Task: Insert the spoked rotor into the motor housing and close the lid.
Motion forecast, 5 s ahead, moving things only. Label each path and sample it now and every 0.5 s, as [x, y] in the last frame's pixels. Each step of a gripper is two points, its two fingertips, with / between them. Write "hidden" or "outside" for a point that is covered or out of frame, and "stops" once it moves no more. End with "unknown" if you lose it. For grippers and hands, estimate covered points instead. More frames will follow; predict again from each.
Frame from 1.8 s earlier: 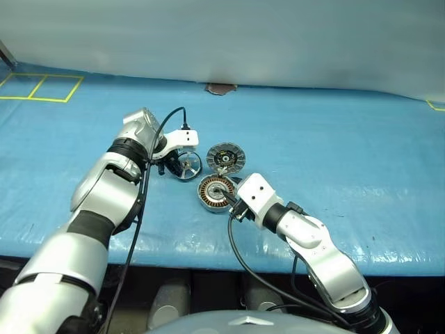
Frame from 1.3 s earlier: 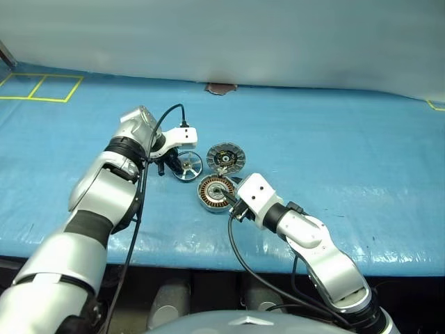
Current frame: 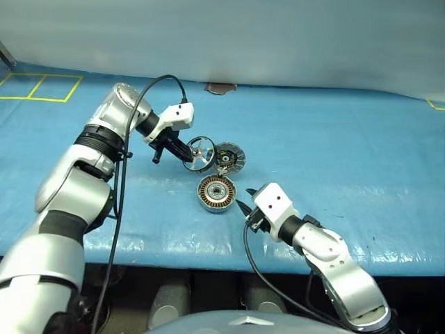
spoked rotor: [199, 154] [209, 170] [214, 176] [217, 180] [217, 183] stops
left gripper: [191, 162]/[193, 159] [200, 177]/[203, 174] [206, 183]/[208, 180] [209, 186]/[211, 183] [208, 189]/[211, 186] [207, 191]/[209, 188] [206, 190]/[209, 187] [204, 189]/[207, 186] [204, 190]/[207, 187] [207, 186]/[210, 183] [211, 182]/[214, 178]
right gripper: [236, 200]/[245, 189] [235, 203]/[246, 193] [232, 208]/[242, 198] [228, 213]/[237, 203] [230, 223]/[239, 212] [233, 223]/[242, 213] [234, 221]/[243, 212] stops

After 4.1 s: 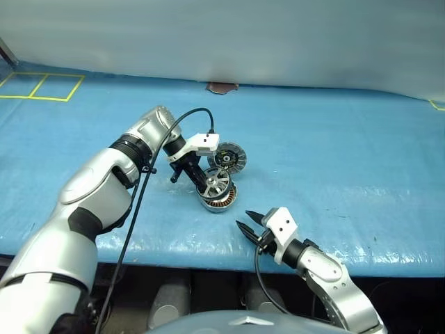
left gripper: [204, 190]/[207, 187] [208, 185]/[211, 182] [211, 181]/[215, 177] [213, 179]/[217, 173] [210, 182]/[214, 178] [212, 183]/[216, 178] [210, 181]/[213, 176] [210, 180]/[213, 175] [210, 182]/[213, 169] [208, 185]/[211, 168] [206, 190]/[210, 172]

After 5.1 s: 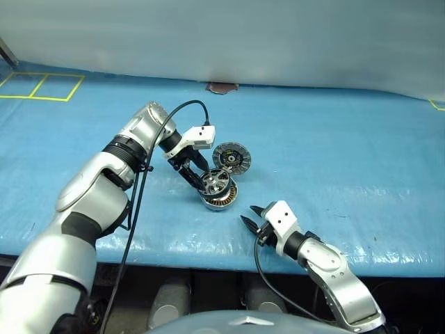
spoked rotor: [215, 184] [218, 183] [215, 182] [214, 183] [213, 183] [215, 183] [211, 176] [205, 177] [197, 177] stops
left gripper: [205, 191]/[209, 173] [211, 190]/[213, 173] [208, 188]/[212, 181] [207, 188]/[212, 183] [207, 189]/[211, 183] [207, 186]/[211, 182] [205, 180]/[208, 175] [198, 180]/[201, 175] [191, 182]/[193, 176] stops
right gripper: [241, 215]/[250, 206] [241, 214]/[250, 205] [239, 214]/[249, 205] [239, 213]/[249, 205] [240, 213]/[249, 205] [240, 213]/[250, 204] [240, 214]/[250, 205] [238, 205]/[248, 195] [238, 189]/[239, 187] [229, 190]/[230, 188] [222, 189]/[223, 186]

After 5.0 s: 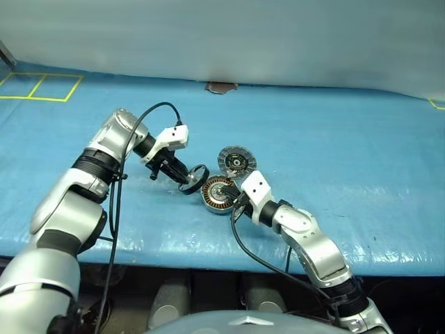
spoked rotor: [194, 180] [194, 178] [194, 178] [193, 180] [194, 181] [196, 179] [197, 177] [197, 177] [204, 177] [207, 177] [211, 177]
left gripper: [188, 183]/[191, 177] [187, 182]/[190, 177] [188, 182]/[190, 176] [187, 184]/[190, 178] [189, 185]/[191, 179] [190, 183]/[193, 177] [191, 182]/[194, 176] [191, 182]/[194, 176] [197, 181]/[200, 175] [201, 180]/[204, 174] [205, 179]/[209, 174]
right gripper: [222, 189]/[223, 186] [219, 188]/[221, 185] [217, 187]/[219, 184] [216, 189]/[218, 186] [217, 189]/[219, 186] [219, 188]/[220, 185] [220, 187]/[221, 184] [218, 187]/[219, 184] [232, 191]/[233, 189] [233, 196]/[234, 193] [235, 200]/[236, 198]

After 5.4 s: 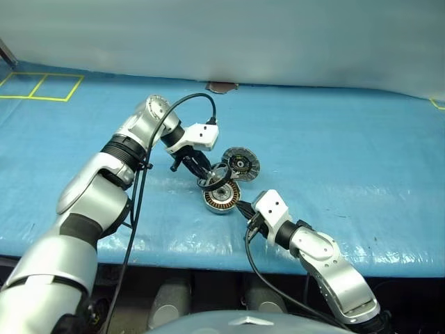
spoked rotor: [214, 177] [213, 177] [211, 175] [211, 176] [213, 181] [215, 184] [216, 183] [216, 184] [218, 185] stops
right gripper: [236, 203]/[237, 201] [236, 204]/[238, 202] [237, 205]/[239, 203] [238, 204]/[239, 202] [240, 203]/[242, 201] [238, 204]/[240, 202] [235, 210]/[237, 208] stops

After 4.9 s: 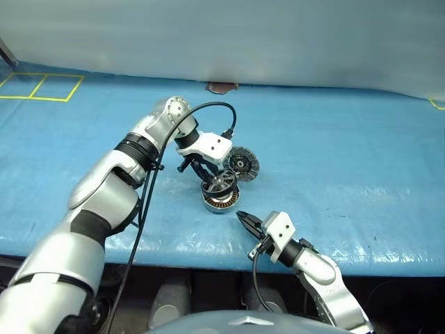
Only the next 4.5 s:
spoked rotor: [219, 184] [221, 191] stops
left gripper: [212, 184]/[219, 177] [209, 186]/[218, 173] [208, 182]/[217, 168] [202, 190]/[210, 175] [199, 197]/[204, 182] [199, 197]/[204, 183] [199, 199]/[203, 184] [199, 200]/[203, 185] [200, 198]/[203, 183] [199, 202]/[202, 186]
right gripper: [236, 213]/[237, 211] [236, 213]/[237, 211] [238, 209]/[240, 207] [235, 198]/[236, 196] [224, 190]/[225, 187] [223, 180]/[225, 177] [235, 163]/[236, 160] [246, 145]/[248, 143] [254, 143]/[256, 140] [249, 148]/[250, 145]

